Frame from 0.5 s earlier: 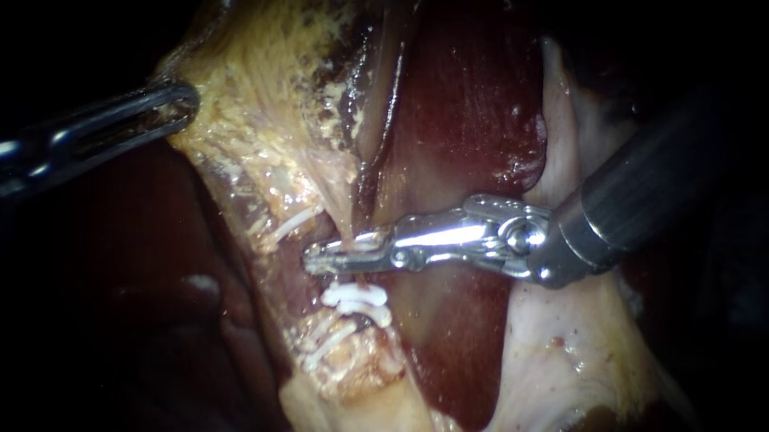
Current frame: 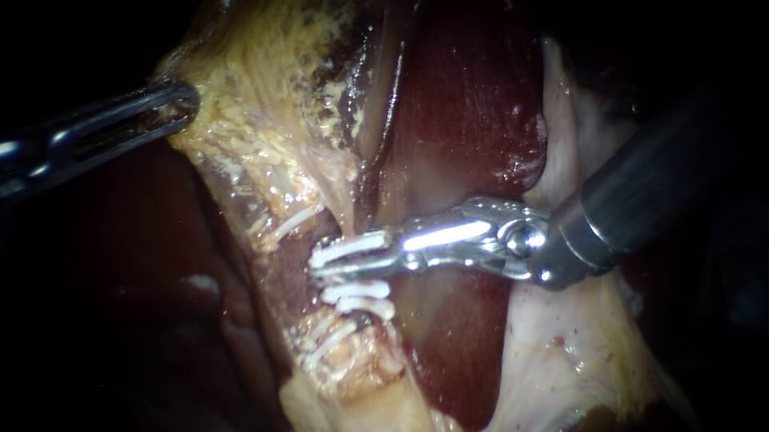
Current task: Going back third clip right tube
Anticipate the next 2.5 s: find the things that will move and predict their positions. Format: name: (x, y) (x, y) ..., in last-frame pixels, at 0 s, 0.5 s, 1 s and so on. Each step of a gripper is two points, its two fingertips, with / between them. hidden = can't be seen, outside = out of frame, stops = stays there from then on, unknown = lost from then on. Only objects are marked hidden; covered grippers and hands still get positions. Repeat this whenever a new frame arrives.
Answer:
white surgical clip: (347, 247) (344, 245) (344, 244) (344, 245) (361, 243) (375, 242)
gallbladder with yellow fatty tissue: (286, 110) (286, 110) (288, 113) (290, 114) (316, 113) (336, 113)
left gripper: (195, 94)/(192, 114) (196, 95)/(193, 115) (196, 97)/(193, 116) (198, 98)/(196, 118) (253, 106)/(251, 125) (297, 113)/(294, 131)
right gripper: (315, 247)/(311, 275) (335, 234)/(324, 282) (386, 208)/(383, 274) (447, 192)/(455, 277) (442, 193)/(451, 279) (439, 193)/(447, 281)

